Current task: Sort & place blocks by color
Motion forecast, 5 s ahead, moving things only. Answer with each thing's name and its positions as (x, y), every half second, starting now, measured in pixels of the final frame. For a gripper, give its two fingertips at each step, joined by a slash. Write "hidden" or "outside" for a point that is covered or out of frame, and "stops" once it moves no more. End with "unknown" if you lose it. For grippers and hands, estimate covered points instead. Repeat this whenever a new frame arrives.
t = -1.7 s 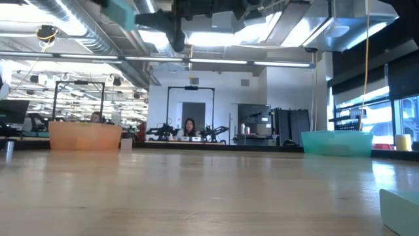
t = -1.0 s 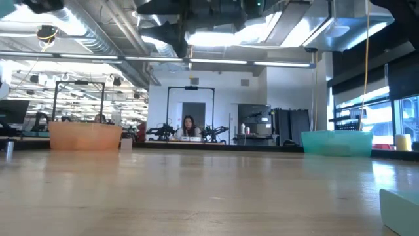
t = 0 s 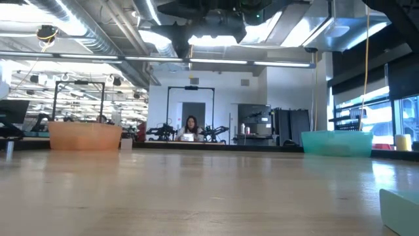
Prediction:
teal block: (405, 214) (405, 214) (405, 214) (405, 214) (405, 214) (405, 214) (405, 214) (405, 214) (408, 217) (412, 219) (399, 215)
robot's left gripper: outside outside outside outside outside (0, 34)/outside stops
robot's right gripper: (159, 8)/(153, 27) (161, 13)/(155, 31) (161, 13)/(156, 32) (183, 41)/(180, 63) (301, 71)/(295, 92) (410, 34)/(382, 68) outside outside outside outside outside

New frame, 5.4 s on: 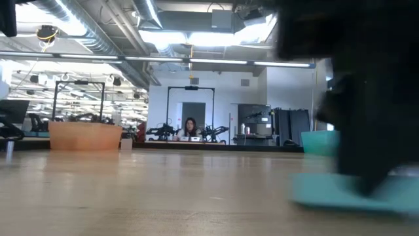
teal block: (359, 193) (255, 168) (209, 124) (179, 83) (149, 43) (138, 25) (132, 14) (129, 8) (128, 7) (127, 6) (129, 9)
robot's left gripper: (8, 34)/outside (16, 33)/outside (19, 32)/(3, 29) (15, 31)/(11, 30) (48, 38)/(38, 38) (93, 25)/(84, 27) outside outside outside outside (124, 2)/(114, 4)
robot's right gripper: (349, 222)/(337, 218) (261, 173)/(259, 178) (213, 126)/(214, 137) (147, 36)/(150, 52) (145, 30)/(148, 46) (140, 21)/(143, 38) (135, 5)/(136, 23) outside/(131, 17) outside/(129, 14) outside/(126, 8) outside/(128, 12)

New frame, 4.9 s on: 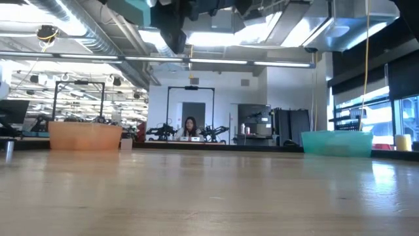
teal block: (128, 8) (133, 13) (103, 28) hidden hidden hidden hidden hidden hidden hidden hidden
robot's left gripper: outside/(112, 2) (122, 5)/(117, 7) (102, 18)/(97, 18) outside outside outside outside (43, 31)/(39, 26) (92, 52)/(98, 51) (135, 80)/(142, 77) (148, 119)/(155, 118)
robot's right gripper: outside/(127, 11) outside/(129, 17) outside/(131, 24) (137, 12)/(136, 33) (137, 16)/(136, 35) (137, 17)/(136, 36) (135, 18)/(137, 38) (144, 29)/(148, 43) (168, 51)/(172, 60) (193, 65)/(196, 72) (206, 65)/(208, 71)

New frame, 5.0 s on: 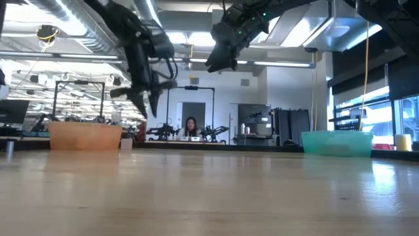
peach arch block: (126, 144) (127, 144) (128, 144) (129, 144) (130, 144) (130, 144) (130, 144) (130, 144) (130, 144) (131, 144) (139, 144)
robot's left gripper: (149, 117)/(156, 115) (131, 131)/(138, 132) (128, 132)/(134, 133) (122, 139)/(126, 142) (126, 137)/(131, 139) (139, 131)/(145, 132) (137, 140)/(143, 141) (137, 139)/(143, 141) (136, 139)/(141, 141) (138, 141)/(140, 141) (145, 137)/(146, 137)

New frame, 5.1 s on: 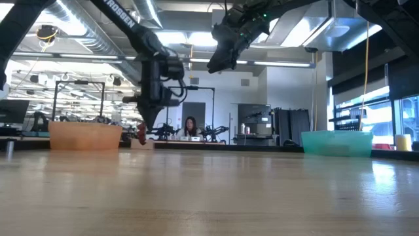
peach arch block: (142, 144) (143, 144) (143, 144) (143, 144) (144, 144) (146, 144) (146, 144) (146, 144) (149, 141) (167, 122) (184, 103)
robot's left gripper: (150, 130)/(150, 130) (158, 119)/(158, 119) (157, 120)/(161, 120) (151, 121)/(157, 121) (148, 139)/(154, 139) (153, 141)/(160, 141) (153, 141)/(160, 141) (154, 143)/(160, 143) (152, 148)/(155, 148) (155, 140)/(157, 140) (172, 118)/(174, 117)
robot's right gripper: (207, 67)/(209, 72) (214, 71)/(215, 76) (213, 71)/(215, 76) (213, 71)/(214, 76) (213, 71)/(214, 76) (213, 71)/(214, 76) (213, 71)/(214, 76) (213, 71)/(214, 76) (213, 70)/(214, 76) (215, 71)/(216, 76) (237, 59)/(237, 65)

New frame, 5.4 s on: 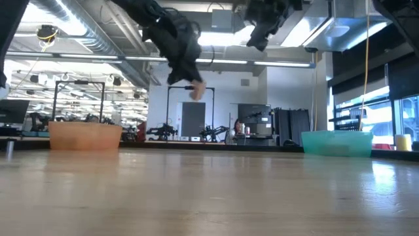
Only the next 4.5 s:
peach arch block: (198, 88) (215, 53) (220, 37) (222, 35) (223, 35) (224, 35) (225, 40) (226, 39) (230, 43) (228, 38)
robot's left gripper: (200, 85)/(201, 84) (215, 40)/(214, 38) (218, 24)/(217, 22) (220, 24)/(219, 21) (221, 19)/(220, 17) (222, 22)/(220, 17) (220, 41)/(218, 35) (221, 41)/(219, 35) (225, 46)/(225, 38) (222, 34)/(220, 23)
robot's right gripper: (250, 36)/(247, 45) (241, 34)/(235, 43) (230, 37)/(224, 44) (227, 30)/(219, 37) (223, 34)/(216, 39) (221, 36)/(218, 38) (225, 46)/(222, 47) (225, 45)/(222, 46) (228, 47)/(225, 49) (229, 46)/(226, 48)

